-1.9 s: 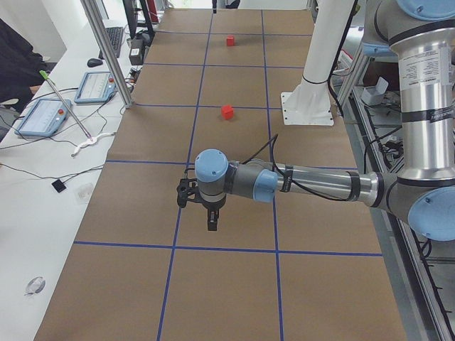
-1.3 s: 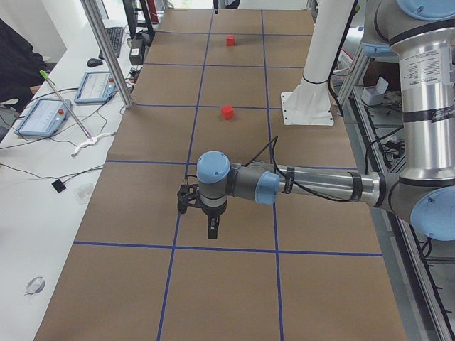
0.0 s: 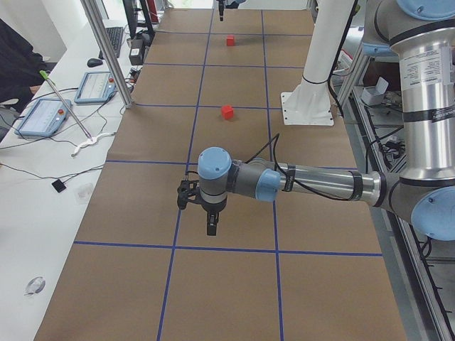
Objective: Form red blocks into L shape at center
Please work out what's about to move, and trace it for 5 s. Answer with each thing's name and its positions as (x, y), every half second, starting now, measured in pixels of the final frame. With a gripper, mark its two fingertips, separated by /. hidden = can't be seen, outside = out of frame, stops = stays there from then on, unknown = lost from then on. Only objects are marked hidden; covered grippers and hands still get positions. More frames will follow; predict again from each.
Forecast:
red cube: (230, 40) (230, 40) (230, 40) (230, 40) (229, 41) (228, 42) (226, 43) (227, 61) (228, 83) (233, 91) (238, 99)
robot's right gripper: (222, 22)/(222, 17) (222, 26)/(223, 21) (225, 31)/(226, 26) (228, 40)/(228, 34) (229, 42)/(230, 35) (230, 42)/(230, 38) (226, 42)/(226, 38) (226, 67)/(227, 63) (227, 88)/(228, 83) (233, 99)/(234, 94) (238, 105)/(240, 100)

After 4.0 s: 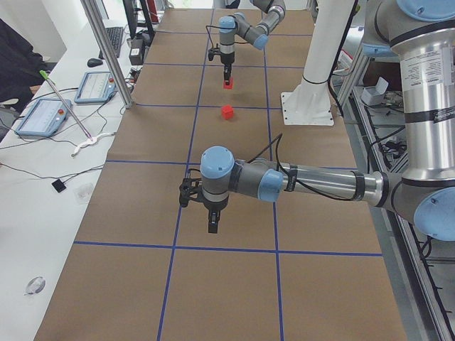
red cube: (228, 84) (233, 92) (238, 99) (242, 104) stops
robot's left gripper: (213, 229)/(216, 206) (213, 229)/(216, 206) (213, 229)/(216, 205) (213, 228)/(216, 205) (214, 227)/(216, 203) (213, 227)/(216, 203) (210, 203)/(210, 180) (217, 147)/(211, 130) (230, 115)/(222, 103) (236, 111)/(228, 101) (232, 114)/(225, 104)
robot's right gripper: (227, 88)/(228, 83) (233, 99)/(234, 94) (238, 105)/(240, 100) (240, 107)/(242, 102) (240, 108)/(241, 101) (238, 106)/(239, 97) (228, 90)/(230, 82) (218, 66)/(220, 58) (215, 51)/(217, 43) (217, 45)/(218, 38) (218, 45)/(218, 37)

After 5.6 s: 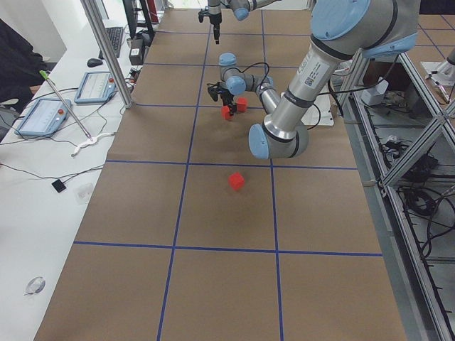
red cube: (227, 112) (225, 108) (224, 104) (223, 102) (226, 103) (228, 103) stops
robot's left gripper: (231, 116)/(225, 107) (226, 112)/(223, 106) (225, 108)/(225, 101) (224, 105)/(226, 99) (227, 105)/(229, 100) (229, 106)/(231, 100) stops

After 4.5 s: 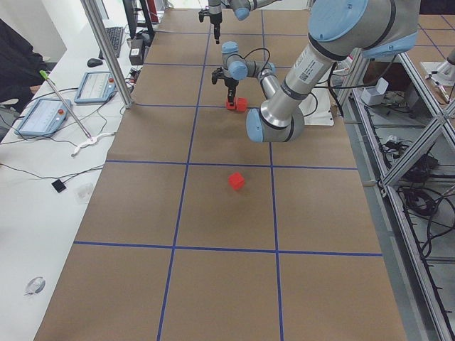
robot's left gripper: (232, 106)/(233, 101) (232, 106)/(234, 101) (232, 106)/(234, 101) (232, 106)/(234, 100) (233, 106)/(234, 100) (233, 107)/(234, 101) (233, 107)/(234, 101) (234, 107)/(235, 101) (234, 107)/(235, 101) (234, 106)/(235, 97) (236, 103)/(238, 92)

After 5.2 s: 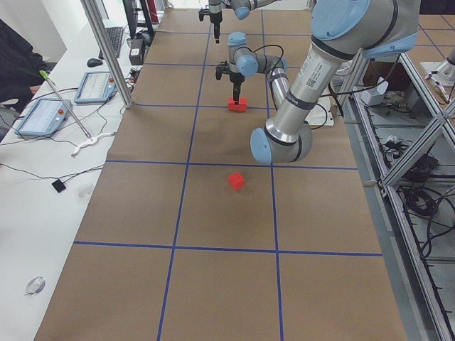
red cube: (236, 181) (236, 181) (236, 181) (236, 181) (236, 181) (236, 181) (236, 181) (236, 180) (232, 158) (228, 137) (225, 119)
robot's left gripper: (236, 115)/(238, 103) (228, 161)/(228, 146) (224, 179)/(214, 165) (227, 182)/(215, 169) (233, 183)/(221, 171) (239, 188)/(227, 175) (241, 188)/(230, 176) (240, 186)/(232, 178) (236, 160)/(229, 153) (227, 127)/(218, 123) (228, 118)/(219, 117)

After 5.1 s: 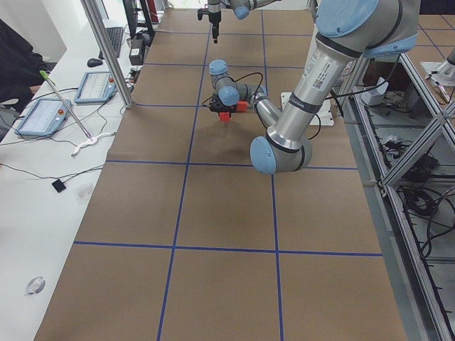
red cube: (225, 116) (229, 113) (231, 111) stops
robot's left gripper: (230, 117)/(220, 116) (235, 113)/(226, 113) (236, 110)/(226, 110) (235, 111)/(225, 111) (236, 111)/(226, 111) (236, 111)/(227, 111) (237, 110)/(227, 111) (237, 111)/(228, 111) (238, 110)/(228, 111) (238, 111)/(228, 111) (241, 109)/(225, 109)

